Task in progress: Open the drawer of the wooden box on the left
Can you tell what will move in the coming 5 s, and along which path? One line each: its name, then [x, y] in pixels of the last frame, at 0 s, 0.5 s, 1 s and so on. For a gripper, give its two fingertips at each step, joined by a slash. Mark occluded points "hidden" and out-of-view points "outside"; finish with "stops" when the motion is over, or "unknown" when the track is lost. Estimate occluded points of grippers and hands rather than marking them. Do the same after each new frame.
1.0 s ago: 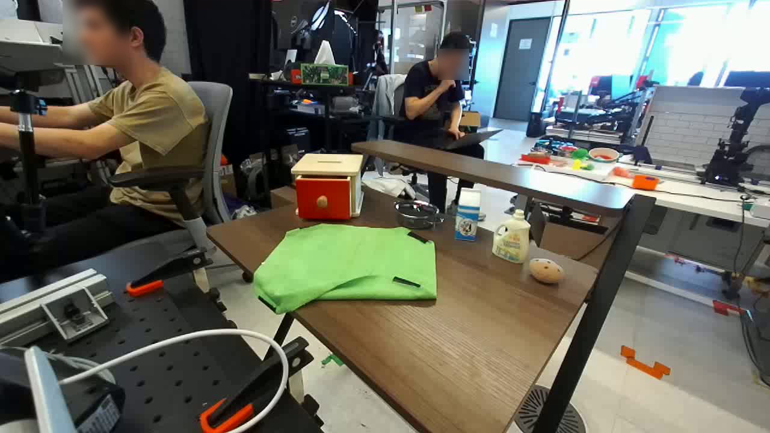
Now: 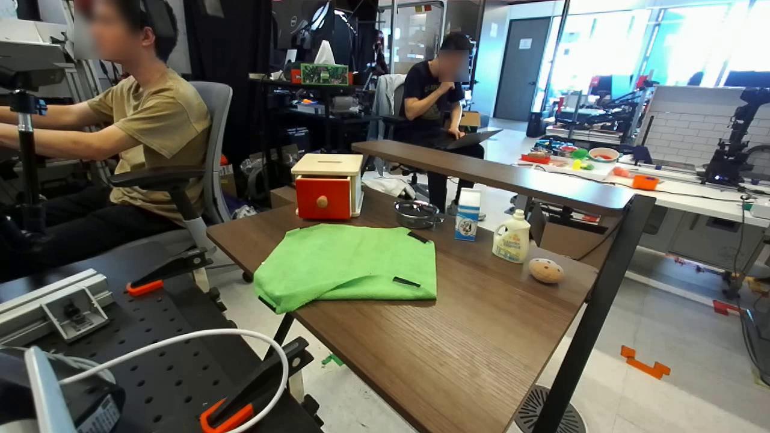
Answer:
gripper: [211, 13]/[166, 31] [294, 118]/[244, 126] [311, 165]/[266, 165] [312, 164]/[267, 164] [312, 164]/[267, 164] [315, 168]/[283, 158] [326, 197]/[289, 184] [347, 195]/[307, 190] [345, 196]/[305, 191] [343, 197]/[303, 193] [345, 205]/[305, 202]

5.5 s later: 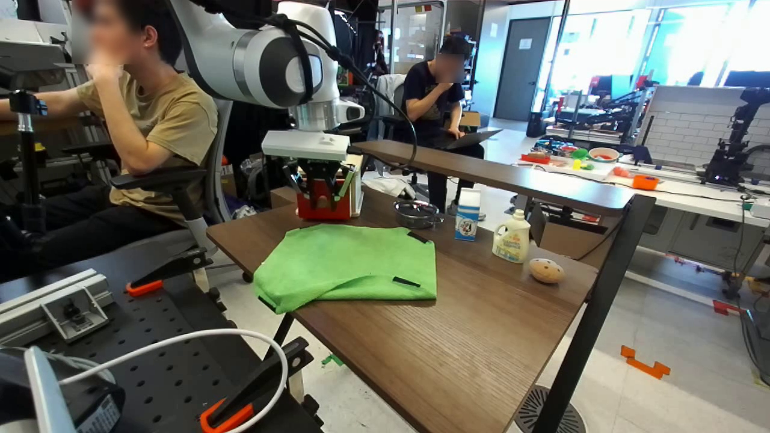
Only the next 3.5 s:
red drawer with wooden knob: [325, 196] [325, 196] [325, 196] [325, 196] [324, 201] [322, 208] stops
gripper: [334, 209]/[315, 207] [329, 207]/[317, 206] [329, 207]/[318, 206] [329, 209]/[317, 208] [327, 214]/[315, 213] [326, 224]/[314, 223] [337, 232]/[314, 231] [352, 222]/[307, 219]

